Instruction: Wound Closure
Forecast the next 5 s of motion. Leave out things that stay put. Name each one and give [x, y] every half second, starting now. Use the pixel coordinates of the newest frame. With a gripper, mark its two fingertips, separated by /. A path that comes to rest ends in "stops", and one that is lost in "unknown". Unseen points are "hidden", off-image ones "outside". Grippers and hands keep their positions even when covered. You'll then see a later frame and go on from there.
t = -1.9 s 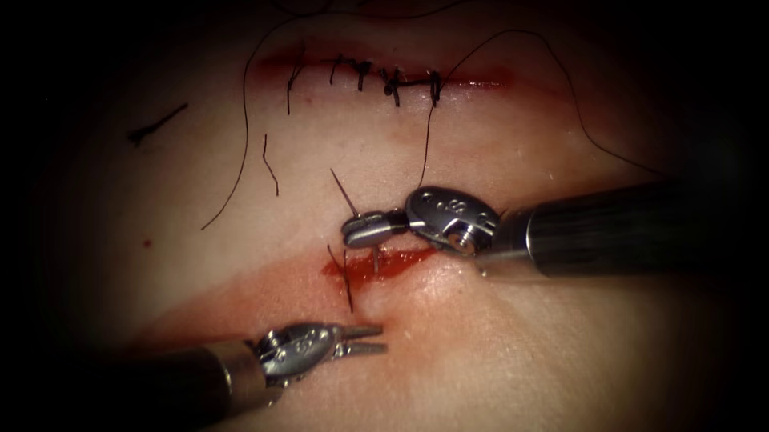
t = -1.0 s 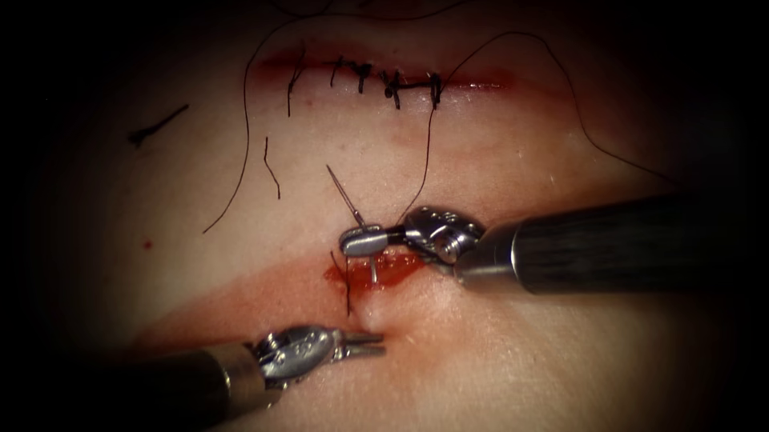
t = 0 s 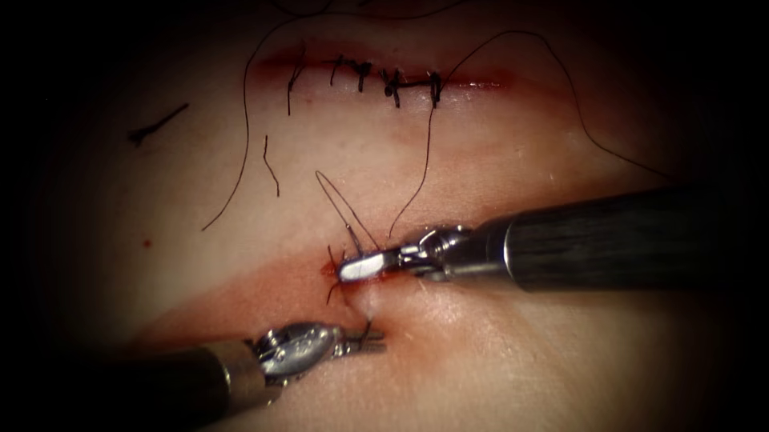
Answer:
curved suture needle: [367, 284] [370, 277] [369, 282] [369, 284] [372, 280] [374, 276] [374, 274] [356, 237] [339, 200] [322, 163] [313, 126]
long black suture thread: [449, 109] [452, 106] [453, 106] [454, 106] [455, 106] [457, 106] [457, 106] [453, 113] [450, 121] [447, 128] [445, 143]
left gripper: [383, 337]/[384, 348] [381, 331]/[382, 344] [380, 330]/[381, 345] [374, 327]/[376, 349] [365, 316]/[372, 353] [371, 298]/[379, 338] [382, 301]/[384, 317] [366, 271]/[369, 289] [350, 241]/[354, 261] [334, 211]/[339, 233] [320, 176]/[326, 199]
right gripper: [339, 268]/[341, 276] [345, 217]/[350, 247] [346, 229]/[350, 246] [351, 227]/[353, 247] [363, 213]/[364, 249] [385, 211]/[387, 247] [401, 215]/[404, 248] [415, 230]/[417, 267] [429, 245]/[431, 286] [442, 260]/[445, 305] [405, 265]/[394, 316]

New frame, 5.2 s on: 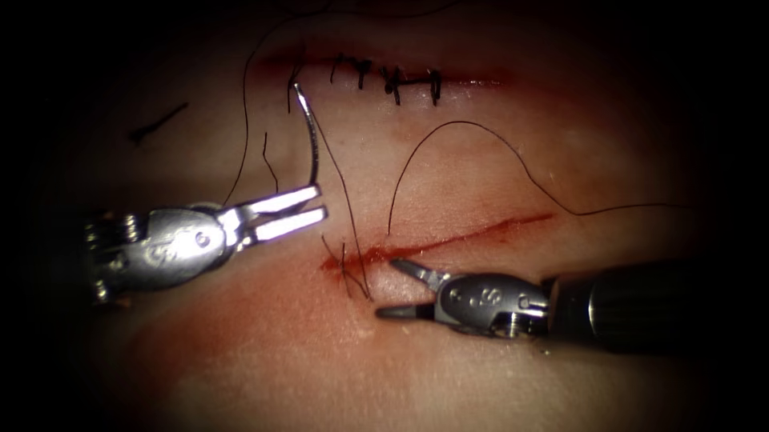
curved suture needle: [312, 138] [316, 140] [327, 150] [347, 168] [340, 171] [289, 151] [205, 112] [208, 109] [209, 110] [213, 113] [218, 116]
long black suture thread: [445, 145] [445, 146] [444, 156] [442, 179] [436, 189] [421, 184] [393, 171] stops
left gripper: [318, 191]/[324, 214] [322, 196]/[329, 220] [333, 207]/[339, 230] [353, 226]/[359, 249] [345, 229]/[350, 252] [292, 205]/[297, 228] [205, 157]/[212, 180] [209, 159]/[216, 182] [209, 160]/[216, 183] [213, 164]/[220, 188] [218, 167]/[224, 191]
right gripper: [390, 262]/[376, 312] [368, 292]/[364, 305] [386, 313]/[384, 319] [424, 361]/[422, 367] [433, 389]/[433, 395] [443, 361]/[442, 377] [467, 304]/[461, 359] [388, 301]/[377, 352] [356, 304]/[347, 352] [372, 301]/[362, 351] [369, 289]/[359, 340]

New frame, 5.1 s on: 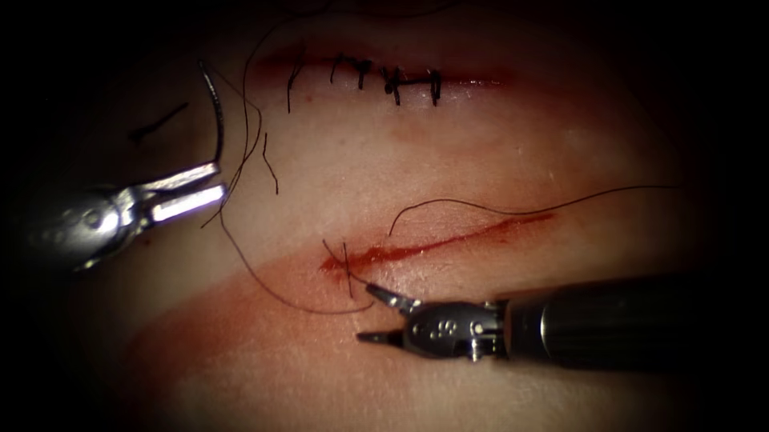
curved suture needle: [219, 116] [221, 119] [279, 155] [305, 232] [272, 334] [253, 347] [227, 347] [189, 348] [207, 349] [209, 353] [215, 356]
long black suture thread: [392, 169] [395, 170] [395, 175] [400, 212] [405, 228] [410, 229] [408, 226] [380, 230] stops
left gripper: [219, 168]/[225, 192] [222, 170]/[228, 194] [280, 214]/[288, 238] [308, 293]/[314, 316] [272, 395]/[278, 416] [251, 407]/[257, 427] [224, 406]/[229, 426] [184, 406]/[189, 425] [203, 407]/[208, 426] [204, 409]/[209, 428] [210, 414]/[215, 430]
right gripper: [368, 287]/[357, 337] [367, 319]/[365, 325] [458, 373]/[455, 379] [567, 410]/[566, 418] outside [613, 330]/[595, 401] [615, 305]/[602, 376] [685, 301]/[687, 365] [655, 281]/[664, 344] [473, 244]/[470, 301] [404, 283]/[402, 334]

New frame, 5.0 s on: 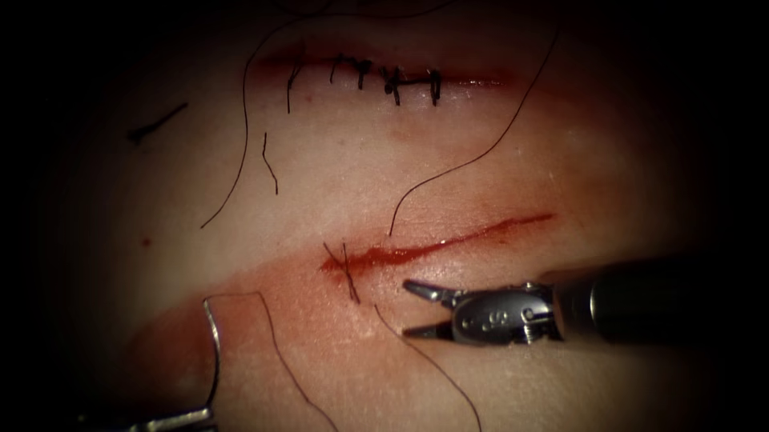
curved suture needle: [215, 356] [214, 359] [213, 362] [214, 364] [216, 364] [213, 364] [217, 367] [221, 370] stops
long black suture thread: [383, 232] [386, 238] [389, 245] [391, 247] [392, 245] [394, 250] stops
left gripper: [210, 414]/[215, 430] [209, 416]/[213, 430] [207, 419]/[211, 430] [208, 420]/[211, 430] [210, 420]/[214, 430] [207, 420]/[210, 430] [211, 422]/[214, 430] [215, 425]/[218, 430] stops
right gripper: [404, 283]/[402, 334] [452, 308]/[450, 341] [500, 333]/[498, 349] [529, 348]/[526, 354] outside outside outside [386, 298]/[356, 348] [382, 289]/[351, 336] [403, 285]/[377, 320] [392, 306]/[388, 313]

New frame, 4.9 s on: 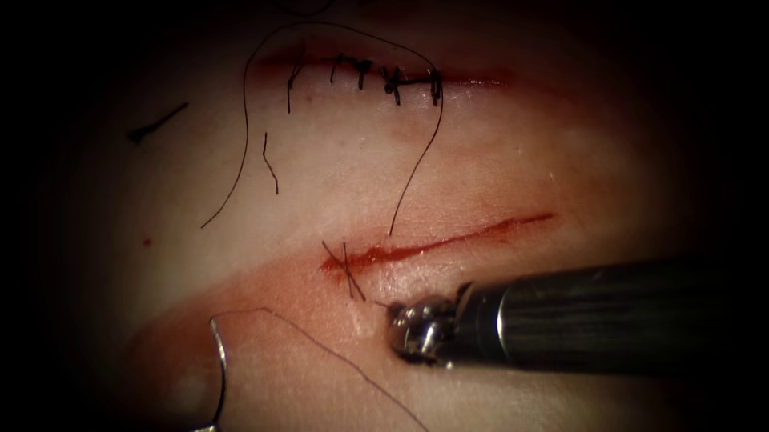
long black suture thread: [395, 251] [396, 266] [396, 281] [399, 291] [407, 295] [427, 294] [435, 290] [446, 284] [436, 280] [465, 277] [460, 278]
right gripper: [392, 306]/[388, 313] outside outside outside outside [656, 315]/[621, 369] [538, 290]/[503, 344] [703, 300]/[670, 344] outside [537, 128]/[508, 197] [500, 192]/[489, 257]

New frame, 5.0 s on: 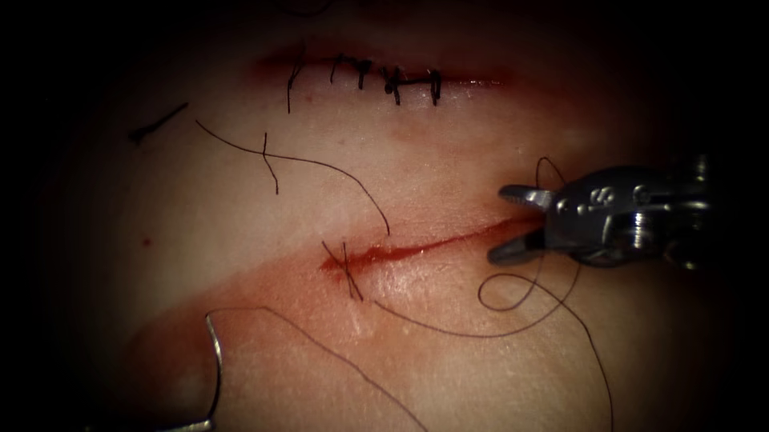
long black suture thread: [460, 278] [468, 289] [455, 279] [463, 272] [466, 268] [464, 269] [460, 263] [458, 262] [458, 263] [471, 265] [489, 265]
right gripper: [500, 192]/[489, 257] [558, 257]/[561, 316] outside [668, 192]/[657, 238] [564, 209]/[560, 258] [497, 215]/[496, 270] [421, 249]/[419, 311] [416, 267]/[406, 321] [411, 306]/[406, 322] [450, 333]/[447, 339] [479, 348]/[476, 354]

